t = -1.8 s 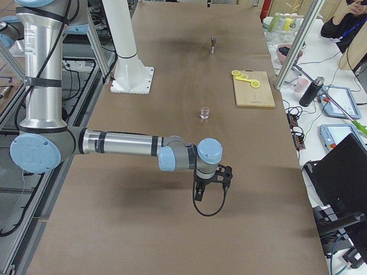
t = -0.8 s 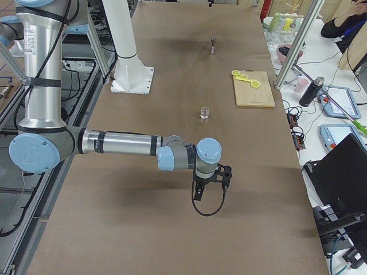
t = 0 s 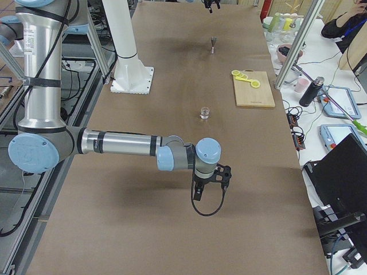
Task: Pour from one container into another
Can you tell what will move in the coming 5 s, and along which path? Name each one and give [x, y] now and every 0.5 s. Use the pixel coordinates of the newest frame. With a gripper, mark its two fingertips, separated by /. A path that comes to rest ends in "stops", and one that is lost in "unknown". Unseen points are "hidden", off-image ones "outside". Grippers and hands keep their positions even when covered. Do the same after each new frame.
robot's left gripper: [220, 11]/[212, 15] [216, 20]/[209, 25] [214, 20]/[208, 25] [211, 24]/[206, 30] [208, 30]/[205, 37] [207, 35]/[204, 42] [208, 37]/[205, 43] [211, 38]/[210, 45] [212, 37]/[212, 44] [212, 39]/[213, 46] [212, 41]/[213, 47]
robot's right gripper: [201, 178]/[198, 196] [205, 174]/[202, 193] [208, 158]/[207, 177] [211, 132]/[214, 149] [212, 109]/[219, 123] [205, 99]/[214, 112] [198, 91]/[210, 102] [192, 97]/[205, 104] [188, 112]/[204, 115] [188, 117]/[204, 118] [190, 116]/[205, 117]

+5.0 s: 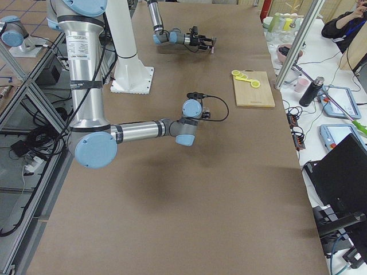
steel jigger: [213, 45] [213, 45] [213, 45] [214, 45] [215, 47] [217, 50] [218, 53] [218, 54] [216, 56] [215, 59] [213, 61]
robot's left gripper: [212, 41]/[213, 48] [214, 42]/[215, 48] [215, 43]/[216, 48] [216, 45]/[217, 47] [220, 44]/[220, 45] [223, 48]/[223, 50] [222, 54]/[222, 57] [223, 54]/[222, 56] [220, 56]/[219, 58] [217, 61]/[216, 63] [216, 64]/[214, 66]
robot's right gripper: [190, 116]/[205, 117] [195, 117]/[210, 118] [197, 117]/[212, 117] [196, 116]/[210, 116] [201, 115]/[215, 115] [201, 114]/[215, 115] [200, 114]/[213, 114] [199, 114]/[210, 115] [201, 114]/[208, 115] [206, 114]/[213, 114] [212, 112]/[220, 113]

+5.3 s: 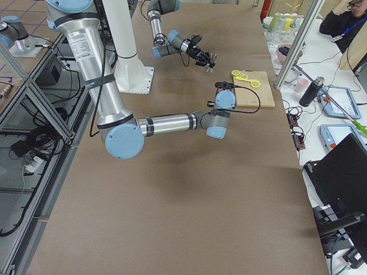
small clear glass cup: hidden hidden hidden hidden hidden [226, 61] [222, 59] [217, 57] [213, 55] stops
robot's right gripper: [216, 107]/[224, 108] [219, 94]/[227, 95] [221, 81]/[230, 81] [222, 71]/[231, 72] [223, 64]/[232, 65] [223, 63]/[232, 63] [221, 62]/[229, 62] [215, 59]/[223, 59] [208, 57]/[216, 57] [207, 59]/[215, 60] [207, 59]/[215, 60]

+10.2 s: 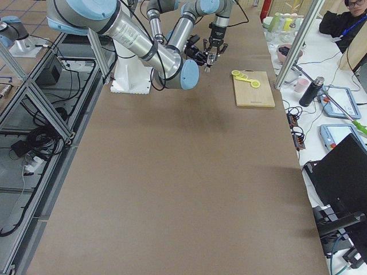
small clear glass cup: [211, 58] [212, 57] [212, 57] [215, 57] [218, 63] [219, 72] [220, 82] [225, 92] hidden hidden hidden
steel jigger: [209, 63] [209, 63] [209, 63] [209, 63] [209, 63] hidden hidden [217, 44] [216, 36] [213, 31] [210, 30]
robot's left gripper: [213, 64]/[211, 66] [213, 64]/[211, 66] [213, 64]/[211, 66] [213, 64]/[211, 66] [212, 66]/[210, 67] [213, 64]/[211, 66] [216, 57]/[214, 59] [219, 48]/[218, 50] [220, 37]/[219, 38] [216, 31]/[216, 32] [210, 31]/[210, 32]
robot's right gripper: [207, 60]/[215, 61] [207, 59]/[215, 61] [207, 58]/[215, 59] [210, 59]/[218, 60] [214, 64]/[222, 65] [216, 73]/[224, 72] [216, 82]/[224, 82] [219, 92]/[228, 92] [224, 102]/[232, 102] [222, 111]/[231, 110] [217, 114]/[225, 113]

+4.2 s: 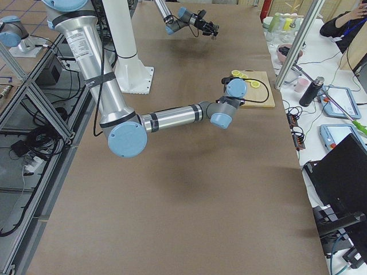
steel jigger: [215, 32] [212, 31] [209, 29] [207, 29] [207, 28] [207, 28] [207, 30] [208, 32] [209, 33] stops
robot's left gripper: [219, 34]/[217, 36] [214, 31]/[213, 32] [210, 30]/[210, 32] [210, 30]/[210, 32] [209, 32]/[209, 33] [209, 29]/[210, 31] [210, 32]/[211, 33] [210, 33]/[211, 34] stops
robot's right gripper: [224, 106]/[232, 105] [220, 112]/[228, 111] [215, 115]/[223, 114] [209, 122]/[217, 122] [208, 126]/[216, 126] [208, 126]/[216, 126] [205, 126]/[219, 126] [205, 125]/[220, 124] [207, 120]/[222, 120] [215, 112]/[229, 119] [240, 114]/[248, 129]

